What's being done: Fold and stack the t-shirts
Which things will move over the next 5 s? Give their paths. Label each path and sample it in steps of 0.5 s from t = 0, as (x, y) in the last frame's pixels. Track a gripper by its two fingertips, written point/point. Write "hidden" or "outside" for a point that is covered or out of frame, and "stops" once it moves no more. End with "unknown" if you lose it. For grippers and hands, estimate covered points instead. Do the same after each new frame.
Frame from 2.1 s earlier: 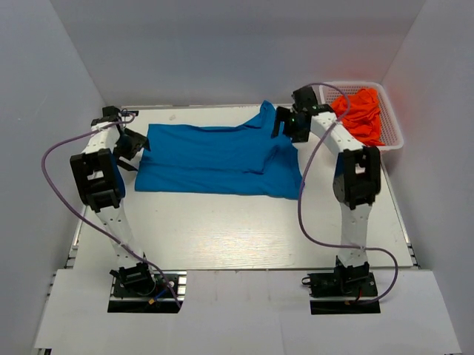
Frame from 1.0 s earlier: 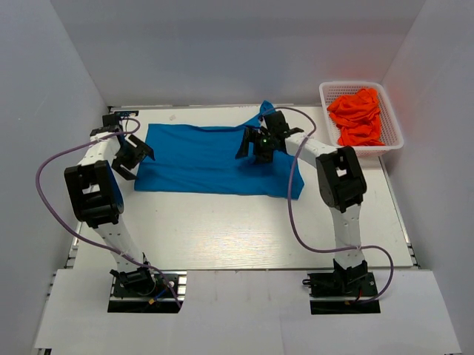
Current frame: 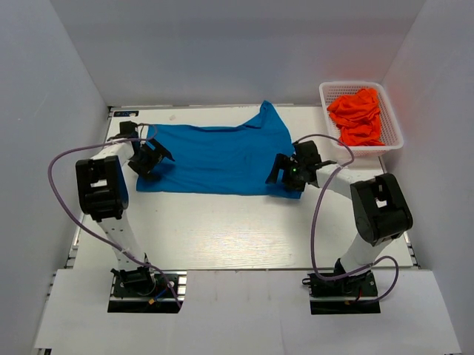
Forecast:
blue t-shirt: (222, 158) (230, 192) (232, 196) (232, 196) (232, 196) (231, 198) (231, 204) (232, 211) (232, 211) (232, 211) (238, 200)
robot's left gripper: (160, 179)/(173, 162) (161, 212)/(177, 195) (138, 165)/(154, 148) (148, 164)/(151, 161) (152, 165)/(152, 165) (153, 169)/(153, 169) (147, 178)/(147, 178) (141, 194)/(141, 194) (125, 193)/(142, 176) (156, 197)/(173, 180) (157, 216)/(176, 202)
robot's right gripper: (267, 182)/(285, 188) (285, 216)/(303, 225) (281, 146)/(301, 151) (272, 122)/(292, 124) (272, 132)/(275, 133) (283, 140)/(283, 140) (301, 169)/(301, 169) (305, 199)/(305, 199) (302, 209)/(324, 214) (277, 194)/(296, 198) (268, 182)/(285, 190)

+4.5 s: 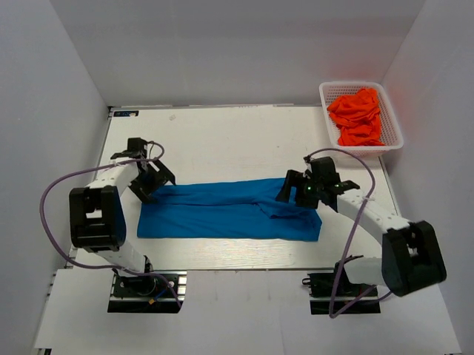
blue t-shirt: (232, 211) (239, 199) (245, 188) (254, 192) (255, 192) (255, 186) (254, 160) stops
robot's left gripper: (157, 201)/(174, 185) (160, 218)/(180, 204) (209, 237)/(233, 232) (223, 229)/(248, 228) (201, 223)/(227, 220) (197, 222)/(223, 218) (198, 214)/(223, 210) (200, 224)/(224, 220) (174, 233)/(199, 224) (172, 237)/(198, 228) (176, 236)/(202, 227)
robot's right gripper: (276, 198)/(295, 203) (266, 174)/(283, 182) (249, 125)/(264, 132) (250, 126)/(267, 130) (249, 166)/(270, 165) (245, 179)/(266, 179) (240, 141)/(258, 141) (250, 143)/(270, 140) (233, 210)/(253, 200) (244, 217)/(265, 209) (259, 212)/(281, 207)

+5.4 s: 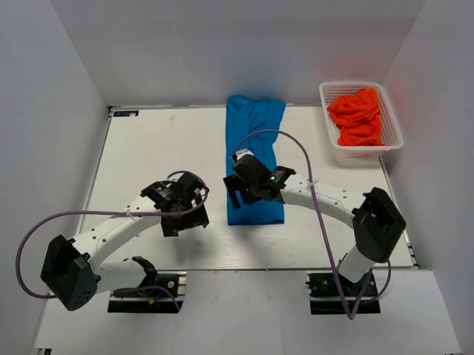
robot's left gripper: (179, 234)/(204, 226) (178, 233)/(204, 225) (180, 233)/(205, 225) (187, 230)/(212, 223) (209, 220)/(232, 217) (223, 229)/(229, 228) (230, 227)/(230, 227) (218, 223)/(231, 222) (226, 223)/(226, 223) (229, 222)/(229, 222) (241, 159)/(241, 159)
robot's right gripper: (234, 202)/(255, 193) (241, 210)/(261, 200) (255, 212)/(277, 205) (254, 216)/(276, 211) (260, 196)/(284, 195) (272, 218)/(284, 220) (275, 221)/(275, 221) (273, 221)/(273, 221) (273, 222)/(273, 222) (277, 229)/(277, 229) (275, 161)/(275, 161)

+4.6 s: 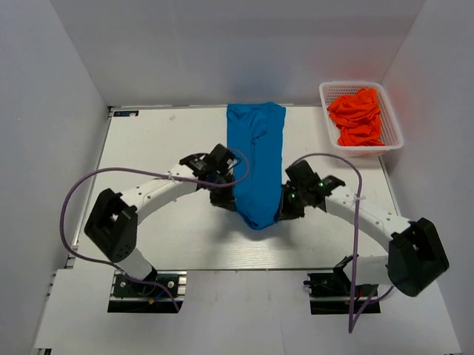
blue t-shirt: (256, 163) (256, 152) (256, 145) (256, 144) (256, 144) (256, 144) (255, 165) (254, 189) (252, 191) (253, 186) (255, 185)
robot's left gripper: (235, 210)/(235, 210) (238, 150)/(238, 150) (239, 142)/(239, 142) (219, 138)/(239, 130) (219, 187)/(236, 183) (229, 184)/(234, 183) (225, 196)/(225, 196) (221, 192)/(221, 192) (221, 170)/(221, 170) (216, 162)/(216, 162) (203, 162)/(225, 155)
robot's right gripper: (275, 218)/(275, 218) (276, 154)/(276, 154) (275, 143)/(275, 143) (269, 139)/(286, 145) (277, 182)/(293, 188) (279, 180)/(281, 181) (282, 195)/(282, 195) (290, 199)/(290, 199) (288, 177)/(288, 177) (278, 164)/(278, 164) (278, 157)/(295, 167)

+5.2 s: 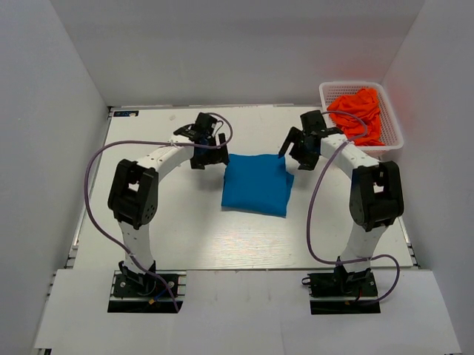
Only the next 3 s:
blue t-shirt: (256, 184) (257, 184) (236, 173) (182, 148) (154, 132) (146, 131) (144, 131)
robot's left gripper: (206, 168)/(227, 164) (226, 185)/(237, 183) (216, 173)/(216, 173) (153, 134)/(153, 134) (120, 129)/(120, 129) (108, 127)/(128, 122) (112, 119)/(135, 107)
robot's right gripper: (280, 157)/(299, 167) (289, 168)/(309, 178) (292, 172)/(312, 182) (290, 162)/(310, 171) (294, 149)/(315, 157) (294, 154)/(315, 162) (295, 156)/(316, 163)

